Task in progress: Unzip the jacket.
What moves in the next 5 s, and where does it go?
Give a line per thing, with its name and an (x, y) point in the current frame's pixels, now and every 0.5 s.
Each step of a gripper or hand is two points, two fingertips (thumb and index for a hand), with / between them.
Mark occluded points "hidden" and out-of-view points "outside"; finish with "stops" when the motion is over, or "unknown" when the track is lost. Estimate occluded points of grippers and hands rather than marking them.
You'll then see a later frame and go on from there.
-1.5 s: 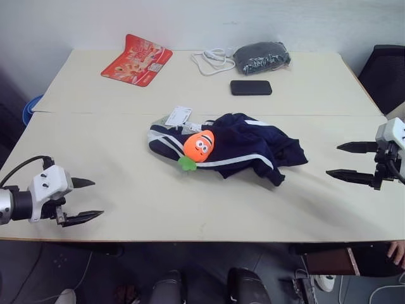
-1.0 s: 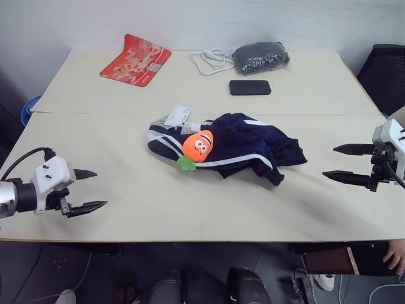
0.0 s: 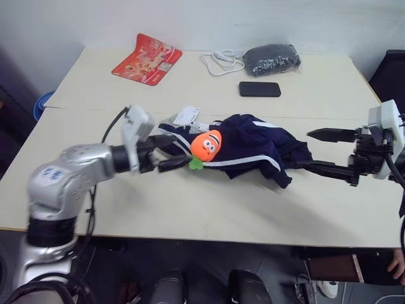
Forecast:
orange carrot plush toy: (204, 148) (190, 142) (175, 135) (147, 135) (101, 145) (137, 148) (128, 153) (126, 159) (125, 165) (55, 181) (48, 192)
navy jacket with white stripes: (240, 148) (233, 148) (227, 148) (210, 145) (174, 153) (179, 153) (177, 154) (174, 154) (172, 154) (169, 154) (165, 155)
white paper hang tag: (187, 116) (186, 115) (185, 114) (180, 110) hidden hidden hidden hidden hidden hidden hidden
left gripper: (177, 138)/(192, 158) (173, 134)/(184, 148) (168, 129)/(175, 137) (146, 131)/(149, 134) (105, 142)/(106, 160) (138, 141)/(148, 144) (116, 123)/(134, 132) (119, 134)/(126, 149) (122, 145)/(118, 165) (42, 164)/(44, 179) (35, 175)/(38, 181)
right gripper: (306, 134)/(296, 163) (297, 135)/(287, 166) (288, 137)/(278, 169) (278, 139)/(270, 172) (261, 140)/(257, 172) (260, 142)/(255, 173) (259, 144)/(254, 175) (256, 143)/(251, 175) (253, 143)/(247, 175) (238, 150)/(236, 183) (232, 159)/(231, 192)

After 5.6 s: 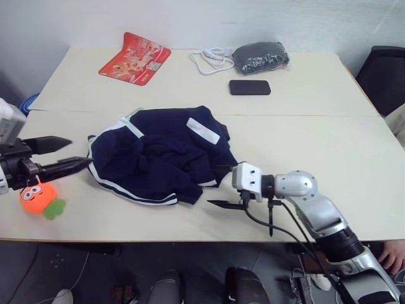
navy jacket with white stripes: (161, 156) (170, 158) (185, 162) (199, 165) (199, 165) (203, 165) (202, 166) (200, 167) (208, 170) (217, 175) (223, 177)
white paper hang tag: hidden hidden hidden (147, 127) (147, 127) (152, 126) (151, 126) (150, 126) (153, 131) (153, 139) (153, 144)
left gripper: (72, 141)/(93, 160) (112, 161)/(124, 187) (134, 176)/(141, 205) (157, 191)/(159, 222) (143, 186)/(145, 216) (141, 181)/(142, 210) (136, 177)/(138, 207) (130, 172)/(132, 202) (134, 178)/(133, 200) (140, 199)/(141, 209) (146, 203)/(148, 207)
right gripper: (211, 168)/(207, 201) (228, 162)/(223, 185) (250, 159)/(248, 172) (273, 156)/(273, 160) (256, 175)/(255, 189) (223, 201)/(225, 215) (228, 194)/(228, 206) (241, 171)/(242, 189) (244, 178)/(244, 191) (262, 195)/(262, 202) (271, 198)/(271, 205)

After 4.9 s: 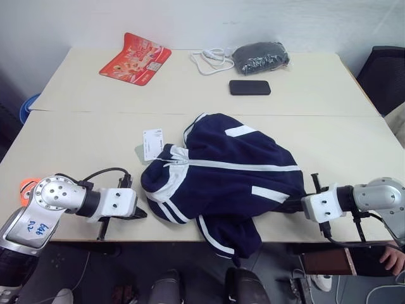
white paper hang tag: (153, 144) (154, 144) (155, 144) (154, 143) (154, 143) (154, 143) (154, 139) (149, 134) stops
left gripper: (146, 212)/(147, 216) (147, 167)/(149, 171) (158, 151)/(160, 153) (160, 159)/(160, 166) (151, 140)/(149, 165) (162, 149)/(158, 165) (161, 153)/(161, 156) (157, 146)/(157, 149) (152, 145)/(147, 158) (149, 135)/(148, 151) (154, 146)/(154, 149)
right gripper: (272, 205)/(272, 209) (266, 168)/(265, 187) (244, 147)/(244, 173) (240, 143)/(239, 167) (239, 146)/(237, 169) (239, 147)/(237, 170) (238, 148)/(235, 172) (238, 149)/(235, 174) (235, 151)/(232, 175) stops

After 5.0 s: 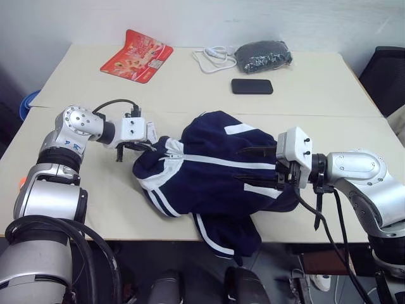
orange carrot plush toy: (42, 196) (42, 196) hidden hidden (44, 194) (45, 193) (50, 189) hidden hidden (39, 198) (34, 202)
white paper hang tag: (147, 134) (145, 134) (146, 134) (147, 133) (149, 133) (160, 126) (191, 109) (237, 151) (211, 158) (204, 158) (199, 158)
left gripper: (154, 146)/(154, 149) (149, 144)/(149, 148) (148, 131)/(146, 140) (150, 135)/(147, 144) (153, 139)/(149, 149) (162, 131)/(161, 135) (184, 109)/(185, 112) (230, 143)/(232, 149) (201, 121)/(193, 129) (144, 133)/(144, 150) (140, 118)/(138, 132)
right gripper: (236, 151)/(232, 177) (236, 151)/(232, 177) (234, 151)/(230, 176) (233, 151)/(229, 175) (232, 150)/(228, 175) (231, 151)/(228, 175) (231, 153)/(227, 177) (242, 157)/(237, 181) (242, 155)/(237, 177) (216, 151)/(214, 175) (205, 148)/(198, 173)
human hand: outside outside outside outside outside outside outside outside outside (383, 261)/(390, 269) (375, 254)/(381, 261)

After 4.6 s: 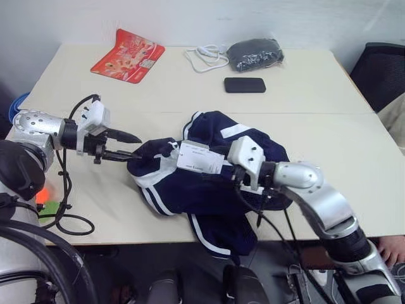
orange carrot plush toy: (35, 201) (34, 202) (32, 204) (28, 207) (23, 212) (23, 212) (23, 212) (23, 212) (24, 211) (25, 210) hidden
navy jacket with white stripes: (210, 175) (209, 175) (209, 174) (206, 174) (202, 175) stops
white paper hang tag: (200, 158) (199, 158) (198, 157) (193, 158) (184, 159) (181, 157) (181, 153) (185, 146) (190, 138) (186, 145) (184, 164)
left gripper: (142, 141)/(142, 158) (139, 112)/(138, 125) (136, 84)/(133, 93) (133, 87)/(132, 95) (126, 134)/(127, 149) (138, 137)/(138, 155) (140, 137)/(141, 155) (144, 139)/(146, 157) (146, 141)/(150, 159) (153, 136)/(152, 153) (159, 129)/(154, 147)
right gripper: (208, 149)/(202, 175) (204, 148)/(197, 173) (200, 146)/(192, 171) (195, 147)/(185, 173) (188, 149)/(177, 176) (184, 144)/(175, 171) (180, 145)/(176, 162) (184, 142)/(184, 150) (192, 138)/(193, 141) (187, 145)/(188, 148) (183, 163)/(185, 166)
human hand: (377, 255)/(382, 262) (375, 254)/(381, 261) (373, 253)/(379, 260) (370, 250)/(376, 256) (367, 246)/(373, 253) stops

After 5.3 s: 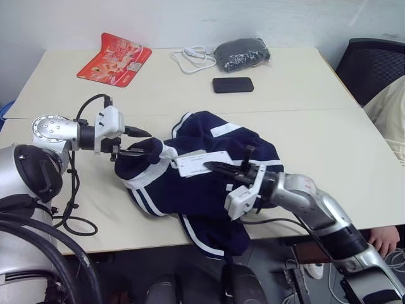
orange carrot plush toy: hidden (32, 204) hidden (30, 205) (39, 197) (41, 196) (40, 196) (40, 196) (37, 198) stops
navy jacket with white stripes: (201, 174) (206, 174) (206, 174) (207, 174) (214, 174) (215, 174) (215, 173) stops
white paper hang tag: (204, 164) (231, 156) (231, 156) (233, 163) (232, 163) (235, 159) (245, 150) (262, 150) (244, 156) (240, 157) (239, 157)
left gripper: (152, 136)/(151, 153) (153, 108)/(154, 130) (183, 147)/(168, 178) (181, 138)/(176, 171) (185, 139)/(179, 169) (181, 143)/(177, 172) (179, 141)/(175, 169) (178, 144)/(176, 168) (174, 145)/(172, 169) (174, 125)/(168, 156) (176, 133)/(170, 163)
right gripper: (203, 163)/(204, 166) (230, 156)/(231, 159) (230, 156)/(231, 159) (231, 163)/(232, 165) (231, 163)/(232, 165) (233, 159)/(235, 162) (244, 150)/(246, 153) (263, 150)/(264, 152) (277, 146)/(278, 149) (250, 139)/(243, 154) (230, 145)/(226, 159)
human hand: (368, 245)/(375, 253) (380, 253)/(387, 260) (379, 253)/(387, 261) (377, 252)/(383, 259) (381, 260)/(387, 266) (383, 260)/(390, 267) outside outside (375, 258)/(381, 265) outside outside

